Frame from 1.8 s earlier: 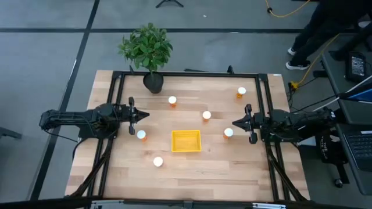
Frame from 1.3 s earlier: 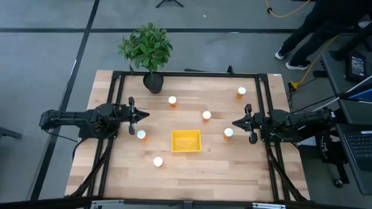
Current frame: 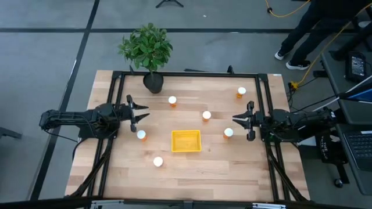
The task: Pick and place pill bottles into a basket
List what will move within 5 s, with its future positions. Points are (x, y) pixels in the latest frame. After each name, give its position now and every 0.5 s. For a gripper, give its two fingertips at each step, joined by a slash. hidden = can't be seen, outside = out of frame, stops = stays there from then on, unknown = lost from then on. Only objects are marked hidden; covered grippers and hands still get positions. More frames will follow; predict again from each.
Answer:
robot's left gripper: (149, 107)/(150, 114) (147, 102)/(150, 113) (148, 106)/(150, 117) (149, 106)/(150, 117) (152, 114)/(154, 125) (151, 123)/(154, 135) (143, 132)/(148, 142) (140, 134)/(146, 144) (140, 134)/(146, 144) (139, 131)/(144, 141) (138, 129)/(144, 139)

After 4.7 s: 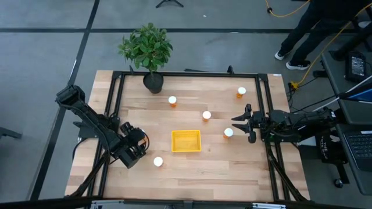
orange pill bottle with white cap: (142, 135) (141, 135) (141, 135) (141, 135) (142, 135) (142, 135) (143, 136) (149, 141) (159, 140) (170, 138) (177, 137)
robot's left gripper: (140, 132)/(146, 142) (137, 130)/(143, 139) (137, 130)/(144, 139) (138, 130)/(145, 138) (140, 129)/(147, 137) (142, 131)/(146, 136) (143, 132)/(148, 138) (150, 137)/(154, 144) (162, 133)/(165, 142) (174, 129)/(176, 137) (179, 130)/(179, 138)

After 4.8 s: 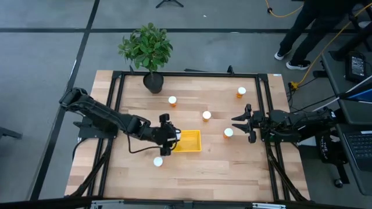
robot's left gripper: (179, 131)/(179, 139) (181, 131)/(181, 140) (184, 135)/(184, 142) (186, 135)/(186, 142) (185, 135)/(185, 143) (182, 134)/(182, 141) (181, 133)/(181, 141) (181, 133)/(181, 141) (181, 133)/(181, 141) (180, 131)/(180, 140) (180, 130)/(180, 139)

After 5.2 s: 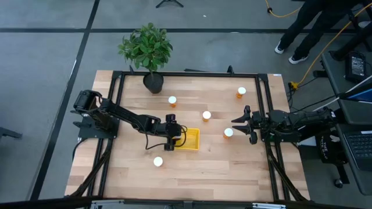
robot's left gripper: (180, 130)/(180, 139) (181, 129)/(180, 138) (179, 131)/(179, 140) (179, 130)/(178, 139) (179, 129)/(178, 138) (176, 126)/(176, 135) (165, 124)/(165, 127) (162, 126)/(162, 126) stops
robot's right gripper: (232, 127)/(232, 122) (232, 127)/(232, 122) (232, 127)/(232, 122) (232, 127)/(232, 122) (232, 127)/(232, 122) (232, 127)/(232, 122) (232, 125)/(232, 122) (232, 119)/(232, 118) (227, 120)/(229, 113) (221, 120)/(224, 110) (213, 123)/(216, 113)

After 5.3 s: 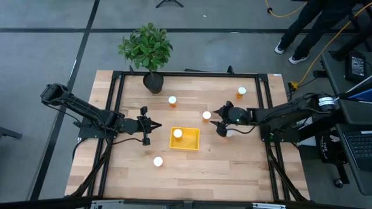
orange pill bottle with white cap: (206, 117) (206, 117) (207, 117) (207, 117) (204, 116) (196, 117) (192, 131) (190, 134) stops
robot's right gripper: (210, 122)/(213, 113) (206, 121)/(210, 112) (204, 121)/(207, 112) (204, 120)/(207, 113) (201, 122)/(203, 115) (194, 121)/(195, 113) (191, 138)/(190, 129) (188, 137)/(188, 129) (187, 138)/(188, 130) stops

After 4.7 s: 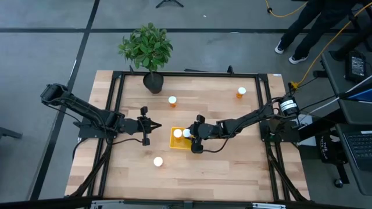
robot's right gripper: (185, 138)/(187, 130) (185, 139)/(186, 131) (185, 138)/(186, 130) (185, 138)/(187, 130) (185, 138)/(186, 130) (185, 138)/(186, 130) (185, 139)/(186, 129) (184, 139)/(186, 129) (185, 135)/(186, 124) (201, 126)/(201, 119) (216, 130)/(216, 127)

